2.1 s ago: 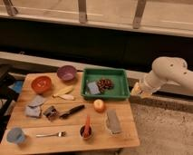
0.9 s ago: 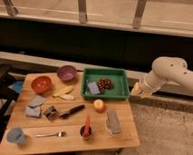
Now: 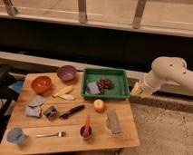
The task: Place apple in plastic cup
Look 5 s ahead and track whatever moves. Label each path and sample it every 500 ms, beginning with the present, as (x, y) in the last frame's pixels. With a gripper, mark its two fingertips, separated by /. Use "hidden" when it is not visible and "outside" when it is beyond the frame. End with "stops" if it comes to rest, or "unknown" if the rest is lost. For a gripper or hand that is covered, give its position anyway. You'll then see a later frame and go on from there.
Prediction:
red-yellow apple: (99, 106) (99, 106) (99, 106) (99, 106) (99, 106) (99, 106) (99, 106) (99, 106) (99, 106) (100, 104) (100, 100)
robot's right gripper: (132, 93)/(145, 96) (120, 88)/(132, 89) (114, 88)/(125, 89) (107, 91)/(124, 91) (100, 97)/(119, 97) (93, 101)/(112, 100) (92, 101)/(111, 100) (93, 103)/(111, 102) (93, 105)/(108, 104) (98, 105)/(102, 105) (102, 100)/(103, 100)

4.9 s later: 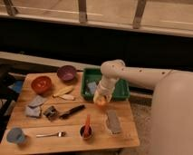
red-yellow apple: (101, 101) (97, 95) (92, 93) (89, 95) (73, 100) (53, 107) (45, 109) (35, 112) (25, 118) (20, 121) (15, 124)
robot's right gripper: (102, 101)/(103, 101) (102, 94)/(103, 94) (93, 93)/(94, 93) (92, 93)/(93, 93) (74, 101)/(75, 100) (53, 107)/(54, 106) (49, 108)/(50, 107) (39, 112)/(40, 111) (25, 120)/(26, 119) (24, 121)/(25, 119) (16, 124)/(17, 122)

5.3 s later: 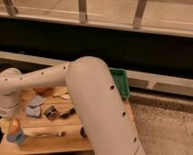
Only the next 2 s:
red-yellow apple: (13, 126) (13, 131) (14, 133) (15, 134) (14, 135)
robot's right gripper: (13, 128)/(15, 125) (7, 138)/(19, 123) (6, 141)/(20, 123) (7, 139)/(21, 121) (10, 127)/(26, 109)

